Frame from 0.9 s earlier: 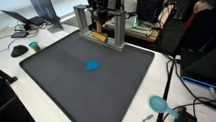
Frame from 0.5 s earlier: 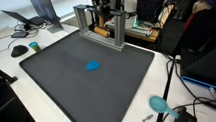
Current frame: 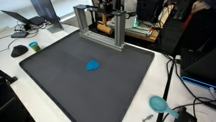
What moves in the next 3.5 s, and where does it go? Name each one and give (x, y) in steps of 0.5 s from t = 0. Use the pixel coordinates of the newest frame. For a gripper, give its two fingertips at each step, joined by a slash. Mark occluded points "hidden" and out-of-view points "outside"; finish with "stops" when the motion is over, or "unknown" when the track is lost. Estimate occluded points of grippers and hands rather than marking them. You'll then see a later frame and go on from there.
gripper: (101, 8)/(106, 9) (104, 7)/(109, 9) (104, 6)/(111, 8) (102, 4)/(113, 6) outside/(109, 1) outside outside outside/(99, 3)

